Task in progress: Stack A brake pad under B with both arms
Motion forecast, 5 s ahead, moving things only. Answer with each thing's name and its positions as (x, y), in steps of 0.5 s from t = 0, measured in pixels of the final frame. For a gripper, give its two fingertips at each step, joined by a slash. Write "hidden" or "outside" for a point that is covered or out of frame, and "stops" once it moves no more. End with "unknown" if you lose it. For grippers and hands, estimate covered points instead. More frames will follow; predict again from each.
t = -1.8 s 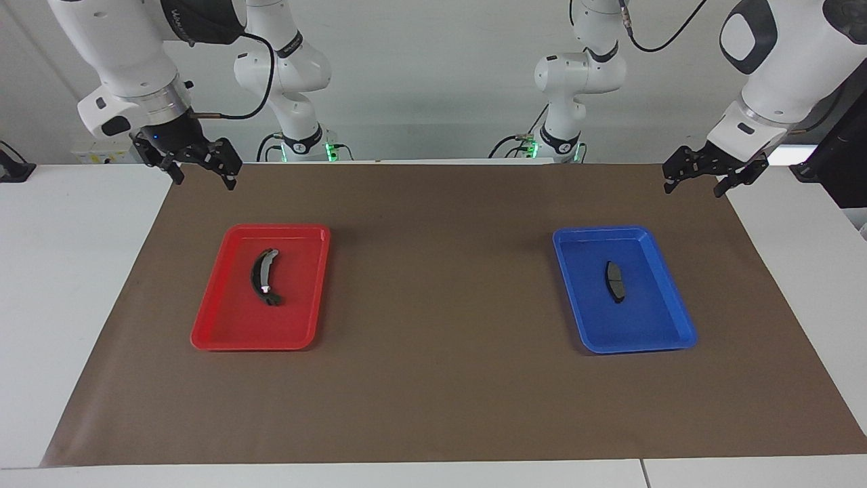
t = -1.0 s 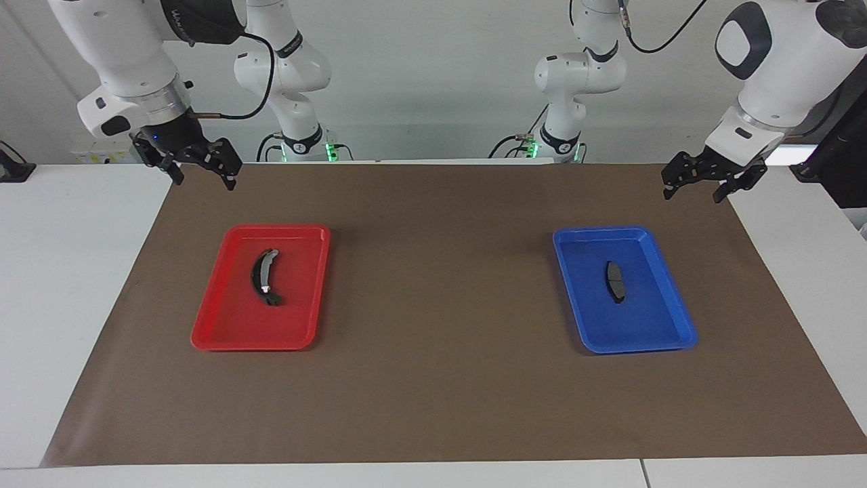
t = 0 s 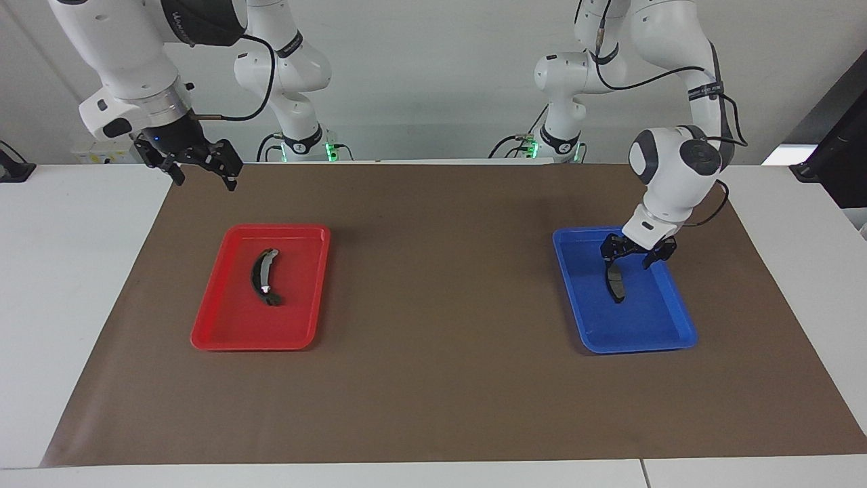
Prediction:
small dark brake pad: (615, 281) (615, 281) (618, 281) (562, 266) (483, 266) (468, 271) stops
curved grey brake shoe: (266, 277) (266, 277) (266, 277) (266, 277) (265, 277) (263, 277) (288, 265) (356, 255) (423, 256) (452, 259) (461, 259)
robot's left gripper: (611, 264)/(646, 265) (603, 277)/(628, 278) (612, 275)/(627, 275) (552, 259)/(567, 259) (471, 264)/(486, 263) (459, 268)/(476, 267) (465, 265)/(500, 263) (561, 244)/(600, 243) (653, 209)/(695, 208) (680, 184)/(726, 183) (676, 180)/(721, 180)
robot's right gripper: (182, 182)/(230, 187) (216, 232)/(259, 234) (239, 274)/(278, 271) (242, 281)/(279, 277) (248, 281)/(276, 278) (253, 280)/(269, 280) (273, 267)/(290, 266) (342, 256)/(359, 255) (414, 255)/(431, 255) (442, 263)/(459, 263) (447, 264)/(463, 263)

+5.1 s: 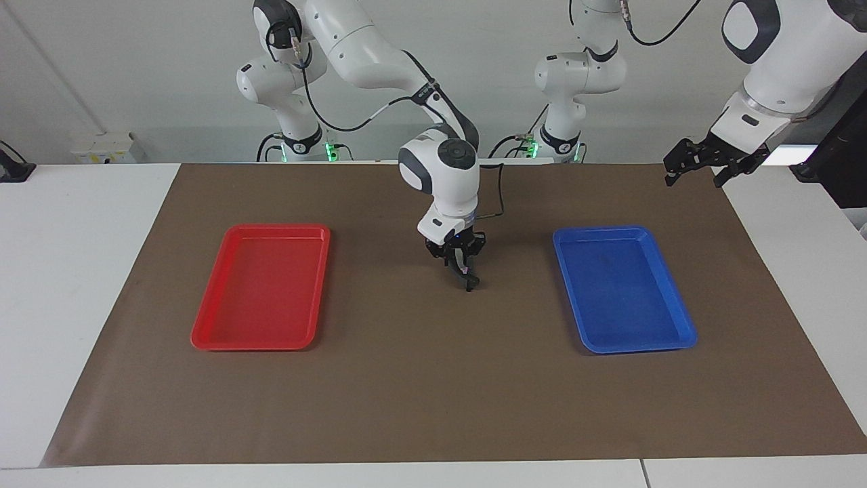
robot's right gripper: (447, 265)/(463, 264) (449, 266)/(465, 264) (450, 268)/(466, 266) (450, 269)/(466, 268) (446, 269)/(472, 266) (427, 269)/(464, 267) (315, 263)/(357, 270) (217, 229)/(262, 237) (191, 180)/(237, 189) (188, 177)/(236, 185) (179, 168)/(229, 170)

